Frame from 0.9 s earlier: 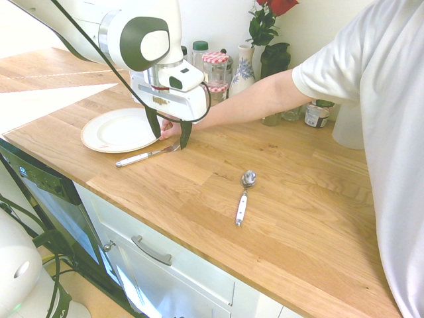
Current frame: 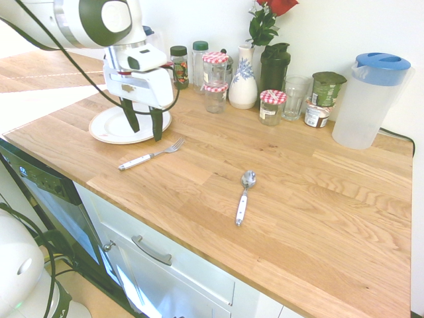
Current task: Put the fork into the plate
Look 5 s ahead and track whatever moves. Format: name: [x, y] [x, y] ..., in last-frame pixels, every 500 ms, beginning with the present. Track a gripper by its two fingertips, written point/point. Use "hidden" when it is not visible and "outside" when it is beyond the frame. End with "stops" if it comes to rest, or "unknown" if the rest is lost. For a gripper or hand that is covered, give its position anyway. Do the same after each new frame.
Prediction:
fork with white handle: [152, 155] [152, 155] [152, 155] [152, 155] [152, 155] [152, 155] [151, 154] [155, 150] [158, 141] [140, 118] [130, 114]
robot gripper: [136, 132]/[158, 141] [126, 141]/[141, 153] [129, 145]/[140, 159] [135, 150]/[144, 165] [141, 153]/[151, 168] [143, 154]/[150, 165] [142, 156]/[145, 161] [146, 153]/[148, 156] [149, 143]/[151, 147] [133, 120]/[135, 123] [122, 116]/[124, 120]

